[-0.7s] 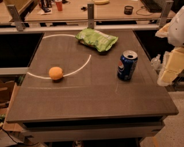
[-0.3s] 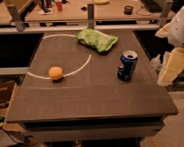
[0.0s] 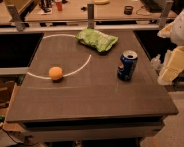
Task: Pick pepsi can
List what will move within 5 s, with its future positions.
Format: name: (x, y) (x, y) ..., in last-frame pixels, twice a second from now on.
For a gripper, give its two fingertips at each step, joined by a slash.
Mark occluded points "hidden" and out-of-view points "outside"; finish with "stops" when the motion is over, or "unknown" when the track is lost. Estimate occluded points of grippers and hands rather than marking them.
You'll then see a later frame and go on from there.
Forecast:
white robot gripper with yellow fingers: (161, 82)/(158, 34) (171, 85)/(173, 40) (175, 93)/(181, 48) (173, 100)/(182, 55) (165, 103)/(178, 61) (158, 100)/(180, 63) (149, 97)/(173, 63) (139, 94)/(160, 62) (132, 91)/(150, 59) (126, 88)/(143, 57) (121, 84)/(139, 54)

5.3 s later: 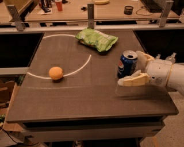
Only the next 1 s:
blue pepsi can: (127, 65) (126, 66) (123, 66)
white robot gripper with yellow fingers: (119, 82)/(137, 53) (117, 74)/(130, 53) (116, 65)/(124, 53)

